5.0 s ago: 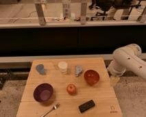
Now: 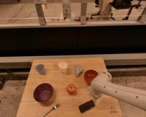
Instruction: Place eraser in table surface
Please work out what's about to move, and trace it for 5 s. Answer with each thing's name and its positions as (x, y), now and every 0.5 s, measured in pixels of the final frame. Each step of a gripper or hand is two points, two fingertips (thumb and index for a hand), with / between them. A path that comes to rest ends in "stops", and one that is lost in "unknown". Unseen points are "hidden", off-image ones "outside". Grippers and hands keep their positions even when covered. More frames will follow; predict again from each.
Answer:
black eraser: (87, 106) (87, 106) (87, 106) (87, 106) (87, 106) (87, 106) (87, 106) (86, 106) (86, 106) (88, 103) (91, 98)
human hand: outside outside outside outside outside outside outside outside (67, 20)/(63, 21) (66, 19)/(62, 19) (69, 12)/(67, 12)
robot's right gripper: (97, 103)/(86, 89) (97, 105)/(87, 91) (96, 103)/(89, 93) (92, 100)/(88, 94) (95, 105)/(86, 92) (97, 108)/(86, 93) (95, 109)/(84, 95) (91, 106)/(86, 99) (89, 102)/(89, 102) (92, 99)/(91, 98) (96, 94)/(95, 93)

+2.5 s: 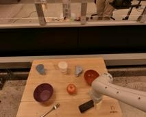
black eraser: (87, 106) (87, 106) (86, 106) (86, 106) (88, 103) (91, 98) (91, 96) (91, 95) (91, 96) (90, 97) (88, 99)
human hand: outside outside outside (67, 20)/(63, 21) (66, 19)/(62, 19) (69, 12)/(67, 12) outside outside outside outside outside
robot's right gripper: (97, 108)/(86, 93) (95, 109)/(84, 95) (91, 106)/(86, 99) (89, 102)/(89, 102) (92, 99)/(91, 98) (96, 94)/(95, 93) (96, 91)/(95, 90) (95, 90)/(95, 89) (95, 91)/(94, 90) (93, 93)/(93, 92) (93, 98)/(90, 94)

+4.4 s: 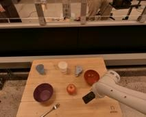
black eraser: (90, 97) (89, 99) (87, 101) (87, 102) stops
human hand: outside outside outside outside (73, 10)/(71, 10) (65, 16)/(62, 16) (67, 14)/(65, 14) outside outside outside outside
robot's right gripper: (94, 93)/(93, 92) (93, 97)/(91, 94) (95, 103)/(85, 92) (96, 104)/(84, 91) (97, 103)/(85, 90) stops

